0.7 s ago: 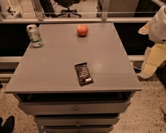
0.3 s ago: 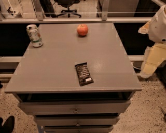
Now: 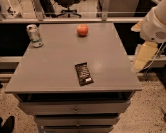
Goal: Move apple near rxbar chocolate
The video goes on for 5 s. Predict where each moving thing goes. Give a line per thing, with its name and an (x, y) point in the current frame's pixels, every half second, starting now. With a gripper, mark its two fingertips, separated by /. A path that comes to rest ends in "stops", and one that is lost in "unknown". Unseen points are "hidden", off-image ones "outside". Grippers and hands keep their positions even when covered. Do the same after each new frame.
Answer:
red apple: (82, 30) (82, 30) (82, 30) (82, 30) (82, 30) (82, 30) (82, 30) (83, 29) (84, 28) (89, 34) (94, 43)
robot gripper with yellow fingers: (135, 71)/(132, 29) (110, 55)/(113, 23) (98, 46)/(104, 20) (91, 41)/(99, 20) (85, 37)/(95, 19) (81, 36)/(91, 21) (78, 35)/(86, 23) (78, 32)/(81, 25) (79, 31)/(81, 24) (85, 39)/(86, 29) (92, 50)/(92, 37)

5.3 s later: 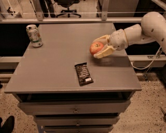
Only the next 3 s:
red apple: (97, 49) (95, 56) (92, 61) (92, 63) stops
robot gripper with yellow fingers: (95, 56)/(93, 42) (94, 64)/(90, 49) (91, 69)/(86, 54) (95, 73)/(87, 54) (98, 77)/(87, 53) (109, 71)/(97, 42) (119, 65)/(107, 31)

